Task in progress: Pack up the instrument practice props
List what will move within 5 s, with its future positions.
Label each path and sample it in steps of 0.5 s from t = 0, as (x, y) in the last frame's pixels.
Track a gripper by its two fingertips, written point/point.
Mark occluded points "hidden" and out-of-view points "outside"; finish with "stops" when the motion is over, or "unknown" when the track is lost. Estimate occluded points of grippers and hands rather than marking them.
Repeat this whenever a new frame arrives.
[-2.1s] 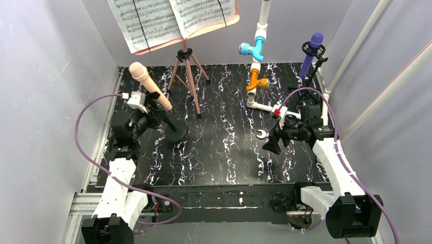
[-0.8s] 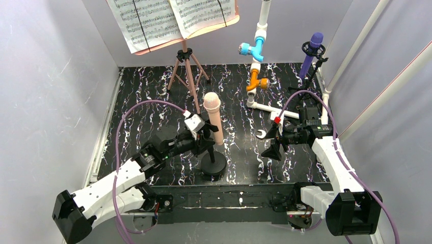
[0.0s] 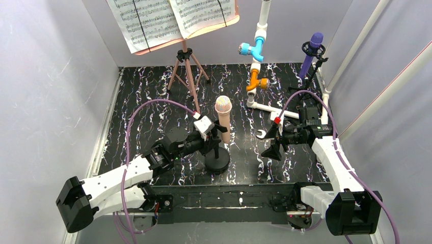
pink toy microphone: (224, 117) (224, 119) (223, 120) (222, 119) (224, 123) (226, 128) stops
left gripper: (219, 140)/(215, 146) (219, 140)/(216, 147) (220, 141)/(216, 148) (220, 141)/(217, 148) (221, 141)/(218, 149) (222, 141)/(219, 150) (220, 139)/(222, 156) (213, 135)/(218, 157) (205, 131)/(213, 158) (217, 130)/(225, 152) (226, 126)/(235, 146)

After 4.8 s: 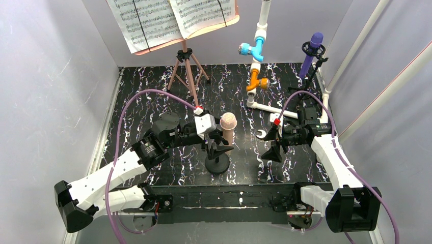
pink toy microphone: (228, 131) (230, 129) (232, 126) (235, 124) (237, 122) (238, 121) (238, 121) (238, 121) (238, 121) (238, 121) (243, 117)
black round-base microphone stand: (217, 154) (219, 153) (221, 152) (222, 150) (224, 149) (225, 148) (225, 148) (225, 148) (225, 148) (225, 148) (219, 150)
left gripper: (225, 129)/(234, 148) (227, 124)/(236, 143) (229, 119)/(238, 138) (230, 114)/(240, 134) (232, 109)/(243, 129) (229, 111)/(239, 132) (216, 128)/(224, 151) (219, 133)/(225, 151) (227, 133)/(231, 144) (230, 133)/(233, 142) (229, 131)/(232, 138)
right gripper: (263, 140)/(261, 158) (261, 134)/(259, 153) (259, 128)/(258, 148) (256, 122)/(257, 143) (254, 116)/(255, 137) (251, 112)/(252, 135) (245, 109)/(246, 136) (243, 108)/(242, 136) (242, 109)/(239, 132) (241, 113)/(237, 127) (246, 108)/(244, 120)

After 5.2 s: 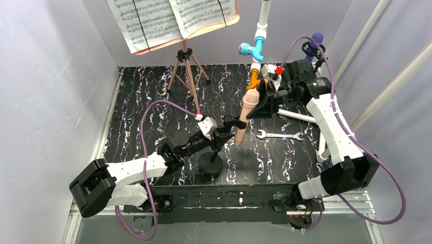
pink toy microphone: (246, 115) (239, 115) (240, 113) (242, 111) (247, 107) (256, 97) (259, 103) (262, 107) (263, 108) (265, 113) (265, 121)
black round-base microphone stand: (217, 151) (217, 150) (220, 149) (224, 148) (225, 147) (221, 146) (224, 143) (233, 136) (234, 138) stops
left gripper: (229, 130)/(232, 137) (227, 131)/(229, 137) (229, 130)/(231, 136) (233, 129)/(234, 135) (233, 129)/(234, 135) (228, 129)/(229, 134) (231, 127)/(232, 133) (234, 126)/(236, 132) (235, 128)/(238, 136) (229, 129)/(235, 145) (245, 134)/(252, 149)
right gripper: (248, 107)/(246, 117) (255, 97)/(253, 104) (246, 109)/(242, 120) (241, 113)/(237, 123) (243, 108)/(238, 115) (250, 98)/(246, 105) (252, 104)/(248, 111) (256, 109)/(252, 115) (257, 110)/(252, 116) (259, 115)/(254, 121) (259, 121)/(255, 128)

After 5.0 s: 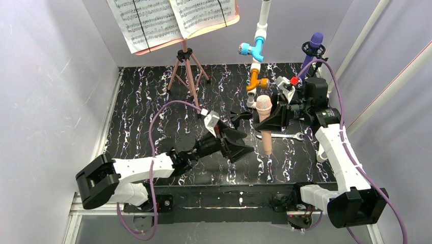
pink toy microphone: (265, 122) (265, 123) (265, 124) (254, 132) (235, 139) (204, 137) (172, 119) (153, 107) (149, 104) (147, 103) (144, 102)
left gripper: (247, 134)/(254, 150) (263, 135)/(272, 146) (269, 137)/(276, 144) (256, 144)/(263, 152) (237, 150)/(243, 160) (208, 147)/(212, 156) (181, 128)/(179, 138) (161, 112)/(156, 120) (156, 104)/(149, 112) (154, 100)/(146, 111) (156, 100)/(146, 115)
right gripper: (259, 121)/(255, 129) (259, 122)/(255, 130) (259, 123)/(254, 130) (256, 124)/(256, 136) (254, 125)/(257, 141) (257, 127)/(258, 143) (261, 134)/(258, 149) stops

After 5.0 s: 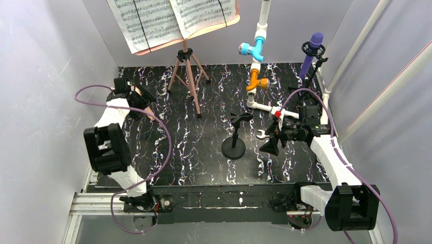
black round-base microphone stand: (234, 140) (234, 140) (234, 140) (234, 140) (235, 139) (236, 139) (243, 142) (253, 147) (255, 142) (258, 140) (259, 144)
left gripper: (155, 100)/(145, 115) (171, 112)/(160, 122) (192, 122)/(188, 135) (219, 126)/(226, 141) (234, 122)/(239, 136) (238, 123)/(240, 131) (245, 127)/(247, 132) (255, 132)/(256, 136) (256, 129)/(257, 133) (257, 125)/(258, 130) (251, 127)/(258, 139)
right gripper: (263, 135)/(259, 150) (263, 135)/(259, 150) (263, 135)/(259, 150) (263, 135)/(259, 151) (263, 135)/(259, 151) (263, 135)/(259, 151) (261, 137)/(258, 153) (257, 138)/(256, 155) (252, 141)/(254, 155) (255, 142)/(252, 149) (256, 144)/(253, 153)

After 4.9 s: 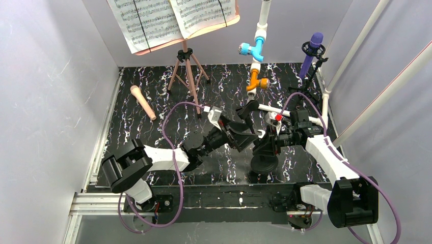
left gripper: (250, 126)/(258, 137) (252, 133)/(258, 148) (253, 136)/(260, 147) (254, 138)/(262, 146) (255, 141)/(263, 144) (250, 137)/(259, 145) (256, 137)/(262, 145) (255, 135)/(259, 140) (256, 135)/(261, 140) (258, 138)/(264, 142) (251, 141)/(260, 150)

